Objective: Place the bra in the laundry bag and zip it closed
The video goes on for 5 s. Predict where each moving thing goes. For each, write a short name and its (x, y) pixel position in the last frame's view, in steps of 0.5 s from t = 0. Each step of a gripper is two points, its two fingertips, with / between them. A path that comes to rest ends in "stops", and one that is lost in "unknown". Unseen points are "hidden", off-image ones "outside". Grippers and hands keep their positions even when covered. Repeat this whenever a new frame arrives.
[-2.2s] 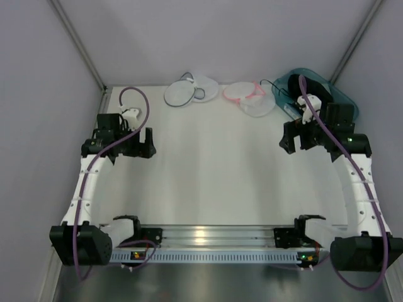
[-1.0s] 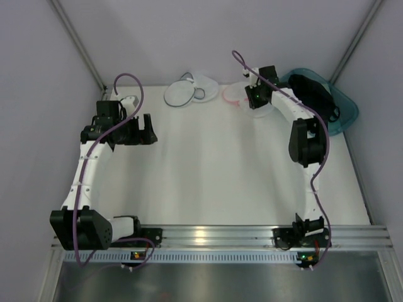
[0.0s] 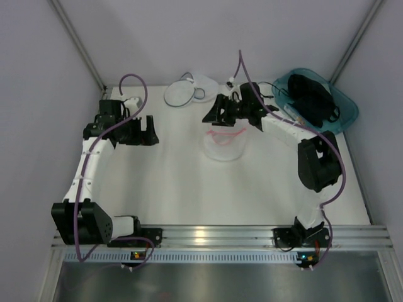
pink-trimmed mesh laundry bag: (225, 138) (225, 138) (224, 138) (223, 138) (221, 141) (212, 157) (208, 163) (209, 162) (200, 157) (188, 155) (184, 151)
robot's left gripper: (139, 140)/(158, 141) (143, 141)/(161, 142) (143, 141)/(161, 143) (142, 141)/(161, 142) (137, 140)/(156, 139) (130, 142)/(147, 136) (149, 163)/(161, 157) (173, 175)/(180, 172) (168, 162)/(168, 162) (156, 152)/(156, 152) (147, 143)/(148, 143)
robot's right gripper: (203, 121)/(212, 124) (239, 111)/(245, 116) (237, 122)/(240, 125) (236, 118)/(236, 118) (218, 121)/(218, 121) (191, 161)/(196, 153) (197, 124)/(205, 115) (207, 133)/(217, 126) (217, 134)/(217, 134) (218, 143)/(219, 142) (213, 150)/(225, 145)

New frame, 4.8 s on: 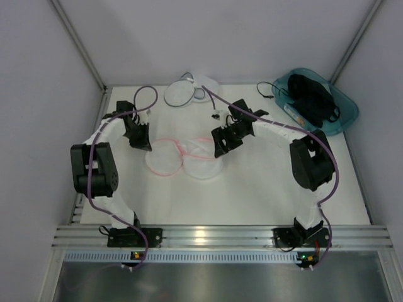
pink-trimmed mesh laundry bag: (184, 158) (184, 144) (184, 143) (181, 143) stops
black bandeau bra: (312, 97) (312, 97) (312, 97) (312, 98) (312, 98) (313, 96) (315, 81) (305, 78) (271, 111) (259, 129) (259, 137)
robot's left gripper: (151, 150)/(151, 150) (133, 135)/(146, 134) (147, 134)/(159, 134) (147, 153)/(158, 151) (146, 153)/(158, 151) (145, 150)/(157, 149) (139, 141)/(156, 140) (135, 133)/(152, 134) (130, 132)/(149, 134) (129, 136)/(148, 137) (132, 140)/(150, 141)
robot's right gripper: (215, 157)/(224, 151) (239, 107)/(253, 104) (294, 85)/(309, 86) (307, 90)/(322, 90) (313, 86)/(326, 84) (320, 82)/(320, 82) (334, 47)/(334, 47) (321, 45)/(322, 45) (294, 66)/(294, 66) (270, 127)/(270, 127) (255, 117)/(255, 117)

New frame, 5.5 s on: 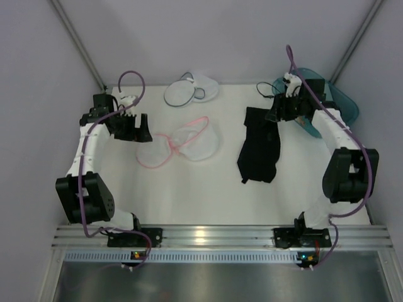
black bandeau bra: (259, 146) (259, 149) (258, 152) (256, 155) (249, 162) (241, 169) (235, 176) (239, 170) (243, 169) (250, 167) (253, 165)
robot's left gripper: (134, 138)/(151, 140) (134, 135)/(152, 137) (135, 135)/(153, 135) (133, 134)/(150, 134) (131, 133)/(148, 132) (131, 133)/(148, 132) (132, 133)/(149, 134) (134, 133)/(150, 135) (135, 134)/(151, 136) stops
robot's right gripper: (265, 118)/(274, 116) (260, 153)/(262, 151) (242, 177)/(244, 175) (224, 174)/(227, 168) (235, 191)/(239, 183) (229, 188)/(229, 188) (211, 176)/(211, 176) (237, 158)/(237, 158) (255, 158)/(255, 158) (260, 157)/(260, 156) (261, 153)/(261, 153)

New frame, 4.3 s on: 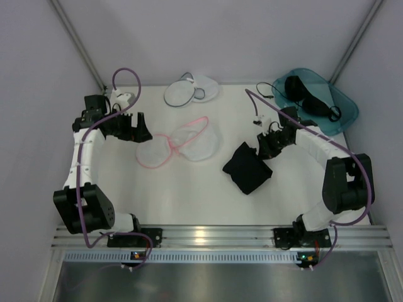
robot's right gripper: (258, 159)/(259, 158) (263, 154)/(263, 154) (261, 149)/(264, 148) (265, 158)/(268, 155) (264, 157)/(268, 155) (267, 156)/(267, 156) (265, 151)/(269, 150) (264, 163)/(270, 160) (266, 161)/(268, 160) (266, 155)/(266, 155) (264, 156)/(268, 155)

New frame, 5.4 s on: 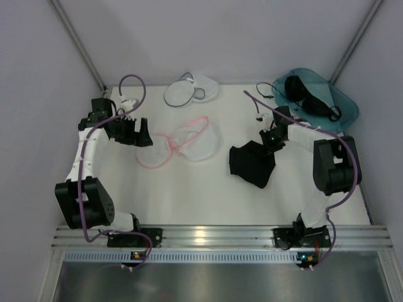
robot's left gripper: (135, 140)/(152, 143) (135, 140)/(152, 143) (136, 141)/(152, 144) (135, 141)/(152, 144) (135, 141)/(152, 145) (135, 141)/(152, 148) (163, 139)/(172, 160) (225, 162)/(219, 183) (246, 167)/(237, 182) (255, 164)/(247, 176) (253, 168)/(249, 174)
robot's right gripper: (265, 154)/(266, 153) (265, 152)/(266, 152) (262, 153)/(267, 151) (263, 151)/(264, 151) (262, 149)/(262, 149) (252, 158)/(252, 158) (253, 175)/(253, 175) (253, 177)/(253, 177) stops

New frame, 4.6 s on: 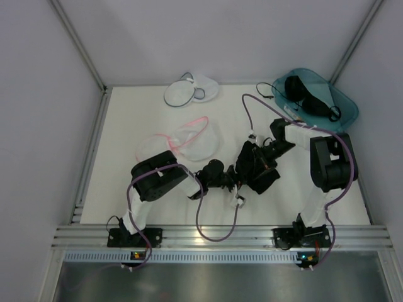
black bandeau bra: (256, 168) (257, 168) (256, 169) (254, 171) (253, 171) (252, 172) (245, 170) (236, 156) (200, 134) (167, 122) (166, 120)
robot's left gripper: (254, 165)/(248, 175) (252, 170)/(249, 175) (250, 174)/(250, 174) (251, 171)/(244, 179) (254, 171)/(245, 180) (252, 177)/(249, 180) (242, 182)/(242, 183) (238, 159)/(238, 160) (202, 129)/(203, 130) (164, 118)/(165, 118) (168, 122)/(168, 122)
robot's right gripper: (253, 179)/(253, 179) (253, 179)/(254, 179) (254, 161)/(259, 159) (256, 168)/(259, 167) (255, 168)/(257, 167) (251, 172)/(254, 171) (245, 143)/(256, 138) (245, 115)/(258, 110) (229, 109)/(241, 106) (205, 116)/(214, 111) (206, 121)/(206, 121)

